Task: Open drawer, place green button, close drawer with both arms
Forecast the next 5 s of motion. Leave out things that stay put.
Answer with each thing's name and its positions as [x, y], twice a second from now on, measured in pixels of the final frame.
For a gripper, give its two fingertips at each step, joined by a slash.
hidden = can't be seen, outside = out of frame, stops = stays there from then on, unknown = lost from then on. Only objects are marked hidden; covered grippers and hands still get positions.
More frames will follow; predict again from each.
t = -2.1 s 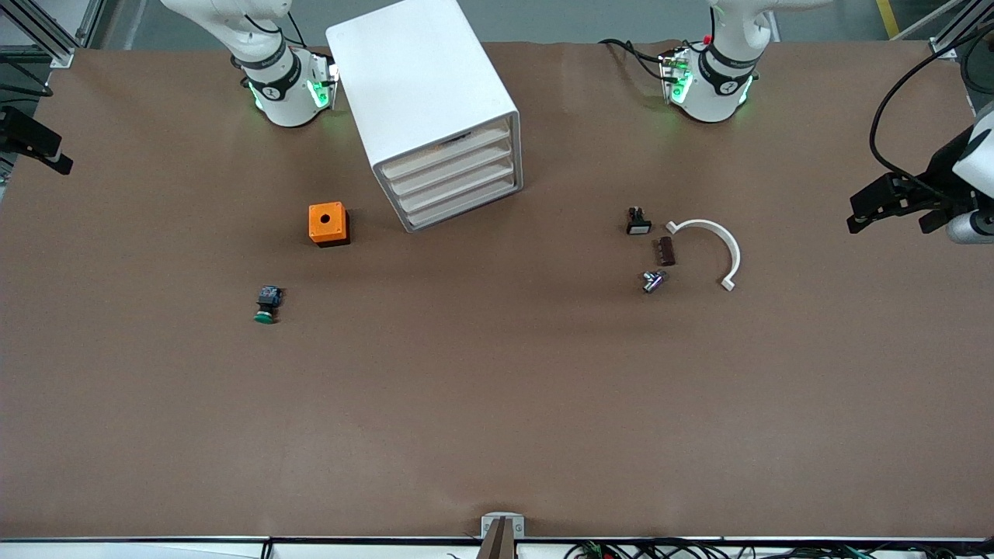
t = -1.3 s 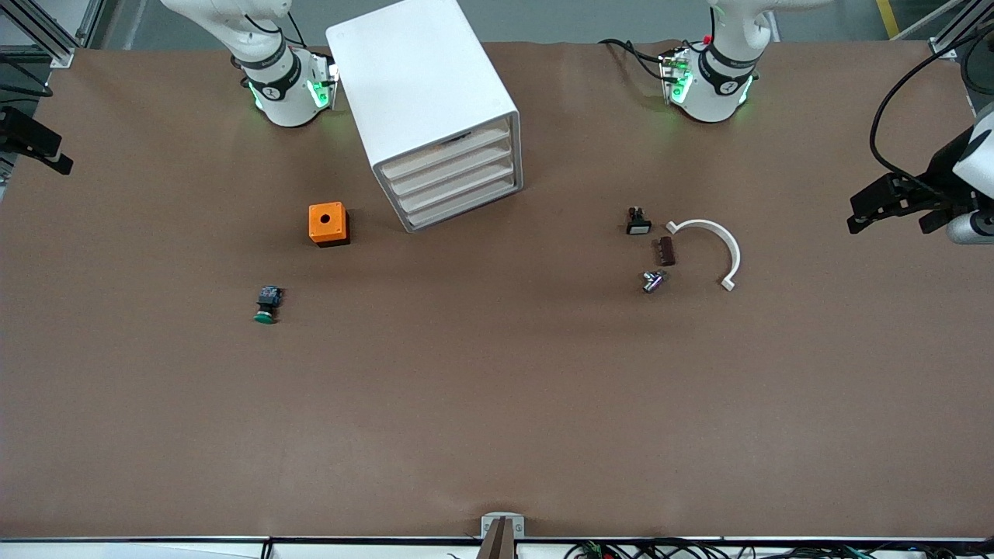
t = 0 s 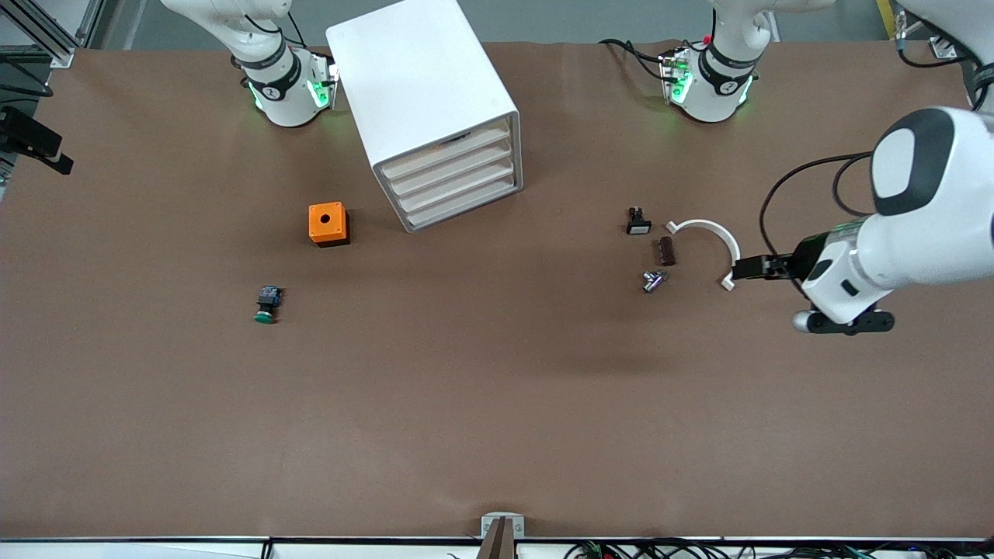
robot's left gripper: [735, 274]/[784, 273] [666, 277]/[712, 270] [594, 273]/[634, 254] [555, 278]/[586, 244] [552, 284]/[571, 244] [562, 282]/[570, 243] [546, 262]/[549, 227] [526, 246]/[526, 214] [513, 239]/[510, 212] [498, 216]/[495, 199] [487, 199]/[485, 184]
robot's right gripper: [0, 167]/[68, 169] [0, 167]/[68, 169] [0, 167]/[68, 169] [0, 166]/[68, 169] [0, 166]/[68, 168] outside/[67, 168] outside/[67, 168] outside/[67, 168] outside/[67, 168] [15, 177]/[80, 179] [42, 241]/[99, 245]

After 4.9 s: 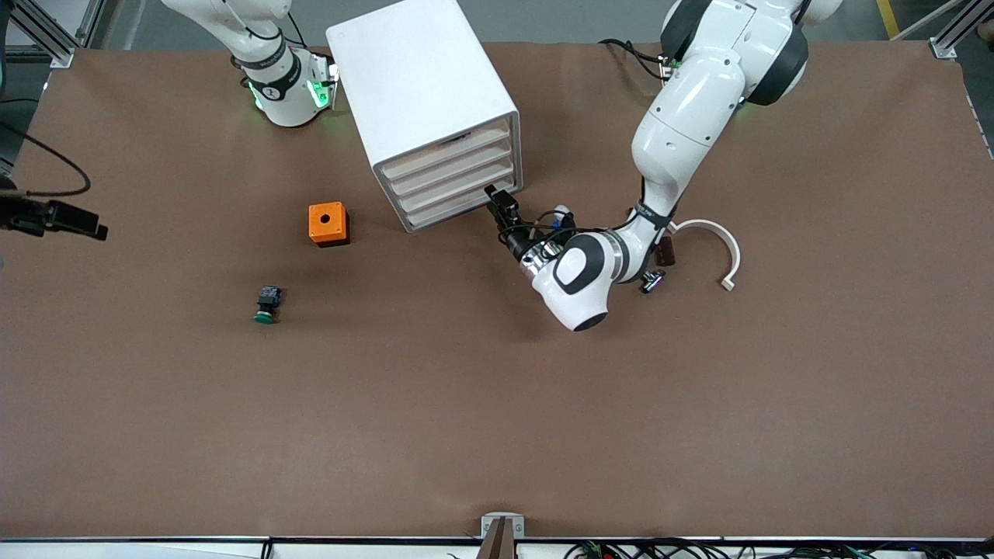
green push button: [267, 304] [267, 304] [267, 304] [267, 304] [267, 304] [267, 304] [267, 304] [270, 304] [274, 299] [312, 276] [396, 233]
white drawer: [436, 148] [436, 148] [436, 148] [436, 148] [436, 148] [439, 152] [446, 165] [456, 183] [463, 195] stops
robot's left gripper: [489, 202]/[487, 187] [484, 190]/[482, 175] [483, 182]/[481, 169] [482, 171]/[480, 164] [482, 168]/[481, 165] [484, 173]/[484, 170] [493, 189]/[493, 186] [506, 212]/[506, 209] [512, 222]/[512, 219] [516, 231]/[514, 224] [524, 252]/[521, 228]
robot's right gripper: [45, 231]/[102, 234] [60, 261]/[114, 266] [161, 283]/[206, 290] [211, 283]/[249, 291] [243, 282]/[279, 291] [249, 283]/[285, 291] [253, 289]/[289, 297] [265, 288]/[283, 292] [270, 282]/[285, 288] [322, 253]/[337, 262] [407, 211]/[420, 223]

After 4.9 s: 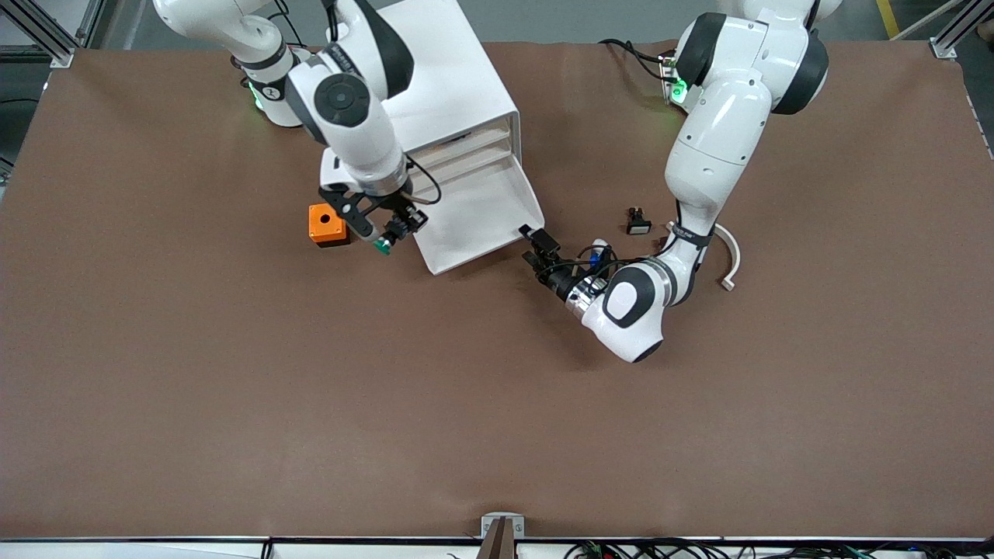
green push button: [390, 236] [444, 208] [464, 211] [471, 224] [472, 225] [473, 223] [474, 222] hidden hidden [474, 220] [472, 220]
robot's left gripper: [524, 250]/[520, 227] [517, 266]/[524, 234] [521, 285]/[539, 247] [524, 318]/[546, 282] [529, 334]/[557, 304] [532, 345]/[565, 319] [525, 345]/[562, 323] [515, 335]/[553, 315] [495, 316]/[535, 299] [481, 296]/[519, 281] [465, 278]/[503, 264]
robot's right gripper: [400, 216]/[413, 228] [459, 190]/[469, 204] [479, 194]/[487, 208] [485, 206]/[494, 220] [487, 207]/[495, 221] [488, 206]/[496, 220] [487, 201]/[498, 223] [477, 185]/[511, 211] [409, 213]/[457, 226] [261, 225]/[319, 226] [134, 230]/[193, 224]

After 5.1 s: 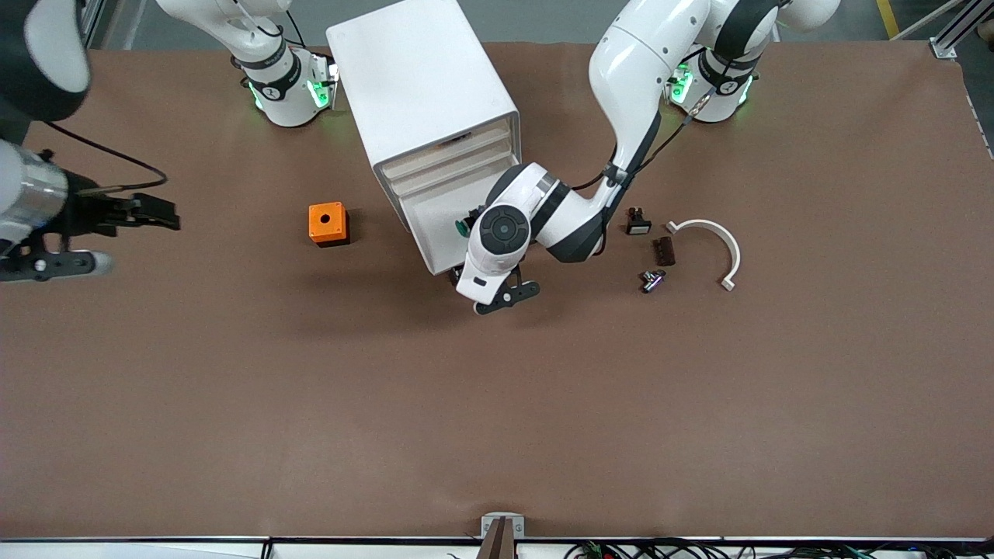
white drawer: [464, 199] [463, 196] [456, 184] [449, 171] [443, 160] [439, 152] stops
robot's left gripper: [464, 277]/[502, 263] [458, 269]/[496, 256] [449, 257]/[487, 245] [442, 244]/[480, 234] [436, 233]/[474, 224] [430, 222]/[468, 213] [423, 213]/[461, 204] [422, 211]/[460, 202] [423, 213]/[460, 203] [433, 236]/[470, 223] [453, 272]/[491, 254]
robot's right gripper: [116, 229]/[174, 223] [71, 224]/[129, 219] [76, 220]/[134, 217] [75, 220]/[133, 218] [68, 220]/[127, 218] [33, 217]/[96, 217] [12, 204]/[78, 205] outside/[68, 179] outside/[62, 165] outside/[65, 159] [14, 144]/[82, 144]

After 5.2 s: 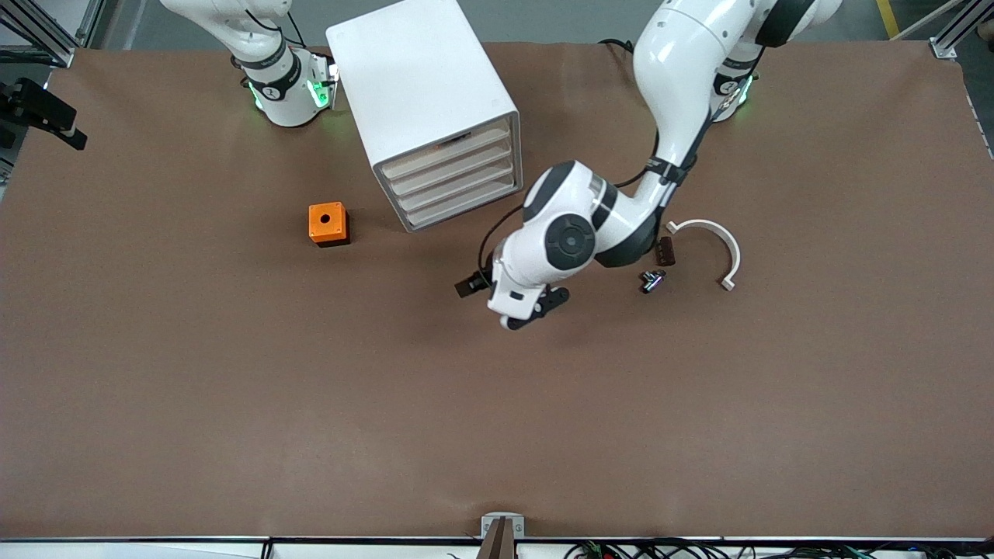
robot's left gripper: [464, 285]/[502, 265] [517, 313]/[552, 286] [557, 336]/[590, 307] [591, 354]/[623, 322] [640, 321]/[682, 299] [719, 261]/[771, 254] [792, 209]/[844, 212] [797, 209]/[851, 210] [833, 221]/[893, 222] [848, 243]/[912, 243] [853, 230]/[919, 229]

